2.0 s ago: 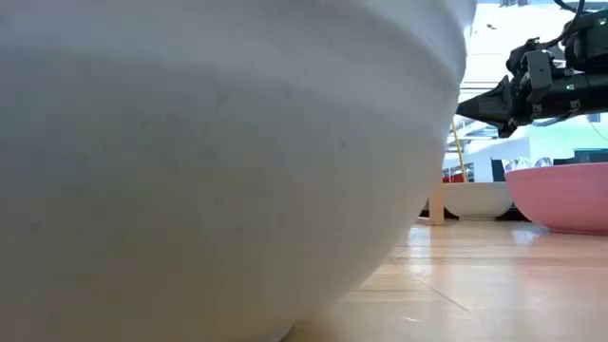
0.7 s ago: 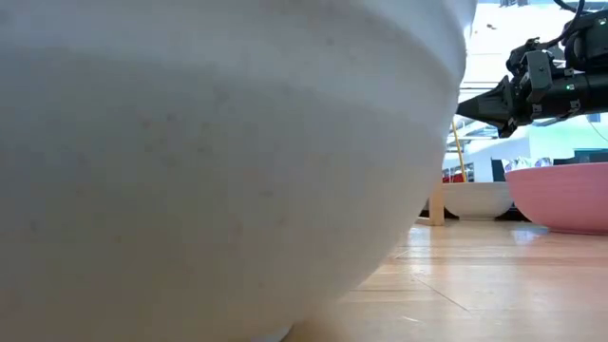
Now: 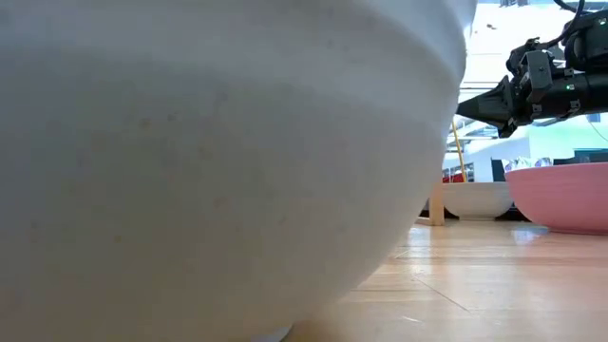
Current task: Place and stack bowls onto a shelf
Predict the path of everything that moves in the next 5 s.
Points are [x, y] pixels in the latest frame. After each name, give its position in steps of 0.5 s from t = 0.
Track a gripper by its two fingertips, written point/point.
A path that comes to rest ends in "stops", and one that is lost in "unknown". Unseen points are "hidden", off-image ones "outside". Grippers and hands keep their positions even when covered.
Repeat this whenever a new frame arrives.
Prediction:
robot's left gripper: [174, 80]/[173, 79] [174, 80]/[173, 79] [175, 68]/[174, 66] [173, 42]/[172, 36] stops
robot's right gripper: [458, 118]/[458, 118] [457, 103]/[457, 103] [457, 102]/[457, 102] [457, 86]/[457, 86] [465, 53]/[465, 53] [490, 34]/[490, 34] [472, 34]/[473, 36] [467, 72]/[472, 75] [467, 79]/[474, 81] [487, 112]/[497, 113] [493, 127]/[503, 126]

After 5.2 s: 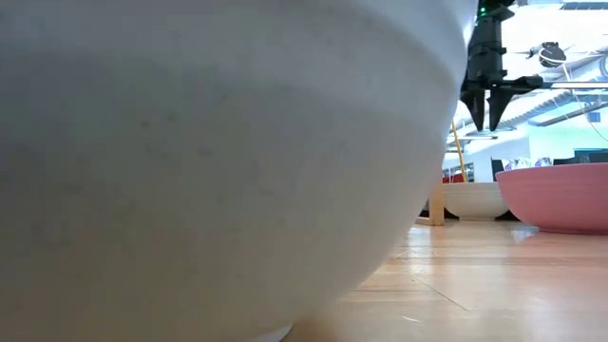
white bowl: [477, 200] [477, 200] [477, 200] [477, 200] [477, 200] [478, 200] [481, 199] [493, 183] [495, 143] hidden hidden
robot's right gripper: [483, 127]/[493, 127] [447, 127]/[456, 129] [446, 156]/[455, 158] [458, 171]/[467, 172] [460, 172]/[469, 173] [464, 183]/[472, 183] [467, 191]/[468, 191] [471, 172]/[471, 172] [477, 130]/[477, 130] [422, 62]/[422, 62] [386, 52]/[386, 52]

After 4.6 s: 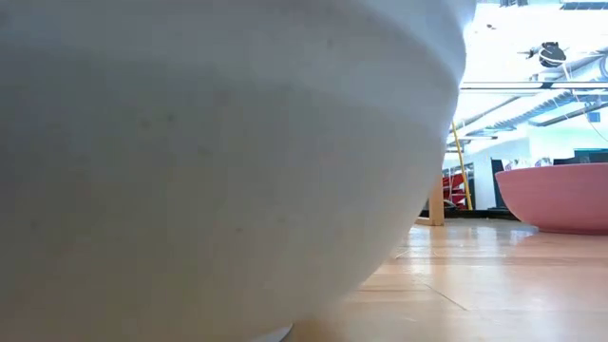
robot's left gripper: [172, 38]/[170, 30] [172, 38]/[170, 30] [172, 38]/[170, 30] [172, 38]/[170, 30] [172, 38]/[170, 30] [172, 38]/[170, 30] [166, 14]/[163, 5] outside outside outside outside
robot's right gripper: [408, 54]/[408, 54] [381, 53]/[381, 53] [379, 79]/[379, 79] [380, 85]/[380, 85] [380, 98]/[380, 98] [373, 97]/[372, 100] [363, 55]/[361, 57] outside outside outside outside

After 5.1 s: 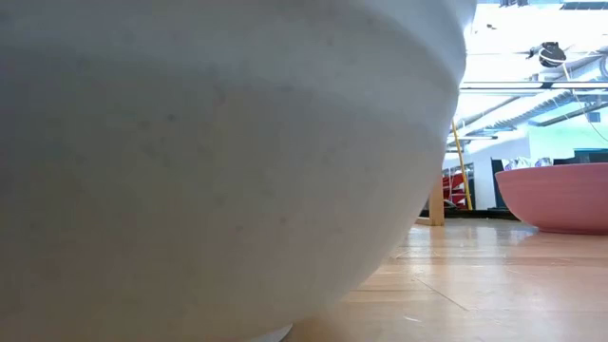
robot's left gripper: outside [233, 18]/[224, 10] [284, 53]/[276, 46] [298, 110]/[288, 106] [299, 135]/[286, 133] [301, 106]/[283, 108] [304, 119]/[287, 123] [298, 117]/[280, 118] [308, 141]/[289, 143] [325, 161]/[309, 165] [321, 167]/[320, 167]

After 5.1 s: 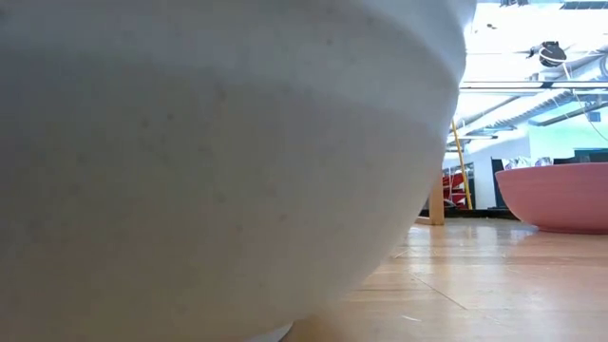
robot's left gripper: [326, 160]/[325, 160] [341, 33]/[341, 32] [297, 18]/[298, 18] [295, 50]/[296, 49] [297, 84]/[298, 83] [294, 96]/[294, 95] [291, 97]/[295, 94] [299, 78]/[302, 75] [293, 33]/[296, 29] outside outside
robot's right gripper: outside outside outside outside outside outside outside outside outside outside [509, 31]/[510, 42]

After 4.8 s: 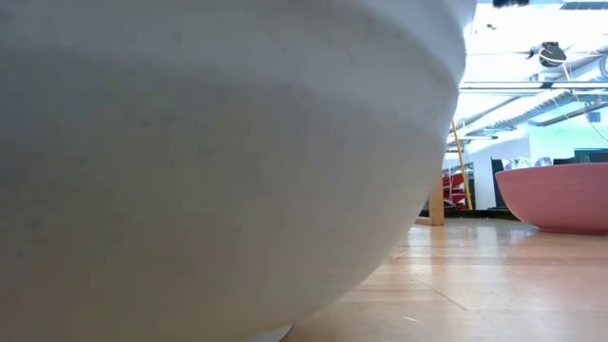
pink bowl: [575, 198] [575, 198] [575, 198] [575, 198] [574, 198] [558, 195] [549, 131] [494, 76] [441, 38] hidden hidden
robot's right gripper: [498, 2]/[496, 13] [502, 71]/[505, 81] [496, 125]/[504, 131] [503, 152]/[513, 157] [510, 176]/[521, 181] [517, 183]/[517, 183] [520, 102]/[520, 102] [500, 38]/[500, 38] [427, 14]/[427, 14] [387, 38]/[387, 38] [376, 63]/[376, 63]

